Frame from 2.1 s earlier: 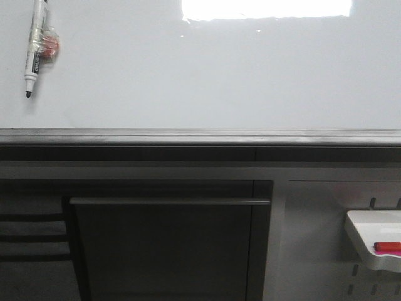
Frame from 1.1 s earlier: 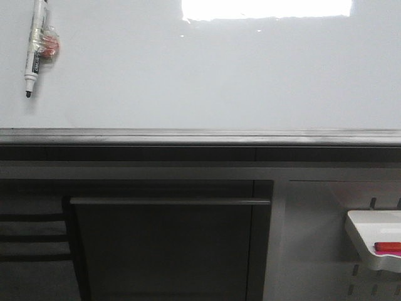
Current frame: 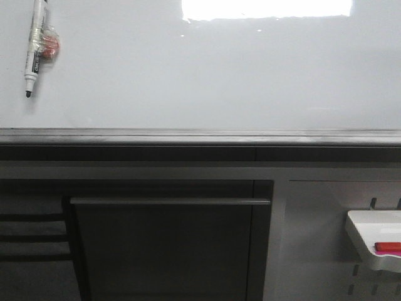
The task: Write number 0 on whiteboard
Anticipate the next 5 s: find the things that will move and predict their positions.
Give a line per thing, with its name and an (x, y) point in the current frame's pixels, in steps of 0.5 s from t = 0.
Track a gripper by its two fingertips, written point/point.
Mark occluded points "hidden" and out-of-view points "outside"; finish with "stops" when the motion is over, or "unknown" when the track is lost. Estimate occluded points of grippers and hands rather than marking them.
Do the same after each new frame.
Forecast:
whiteboard marker with taped red magnet: (35, 44) (35, 44) (35, 44) (35, 44) (36, 44) (39, 43) (39, 37) (28, 10) (84, 10) (129, 11) (136, 12)
left gripper: outside outside outside outside (13, 67)/(52, 65) (24, 72)/(57, 71) (27, 66)/(44, 67) (12, 42)/(29, 45) (51, 57)/(70, 64) (84, 75)/(106, 85) (89, 80)/(111, 91)

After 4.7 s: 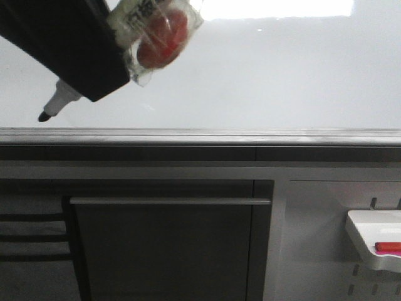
whiteboard marker with taped red magnet: (137, 11) (135, 13) (135, 13) (134, 13) (170, 0) (281, 0) (266, 17) (242, 54) (235, 43) (234, 5) (228, 0)
right gripper: outside outside outside outside outside outside (276, 16)/(291, 29) (254, 48)/(269, 59) (249, 35)/(263, 43) (257, 0)/(270, 7) outside

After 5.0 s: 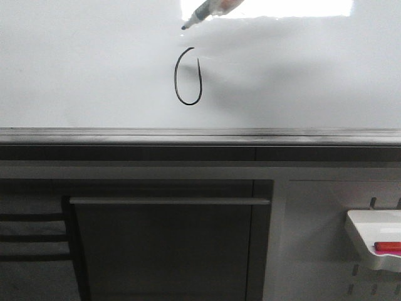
whiteboard marker with taped red magnet: (228, 0) (230, 2) (213, 6) (153, 6) (89, 0) (69, 0) (68, 0) (74, 0) (20, 4) (16, 31) (13, 45)
left gripper: outside outside outside (81, 2)/(87, 19) (66, 0)/(89, 1) (56, 0)/(86, 0) (58, 0)/(76, 1) (55, 0)/(73, 4) (9, 23)/(24, 25) (16, 57)/(34, 49) (15, 68)/(33, 59)

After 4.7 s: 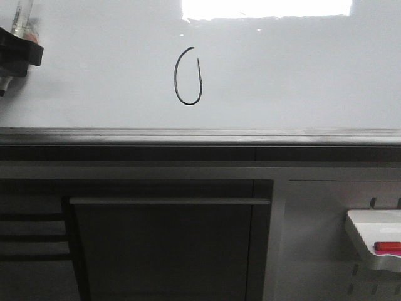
whiteboard marker with taped red magnet: (15, 41) (11, 48) (7, 55) (4, 61) stops
left gripper: (19, 70)/(38, 59) (12, 67)/(29, 59) (6, 63)/(21, 58) (0, 60)/(13, 58) outside outside outside outside outside outside outside

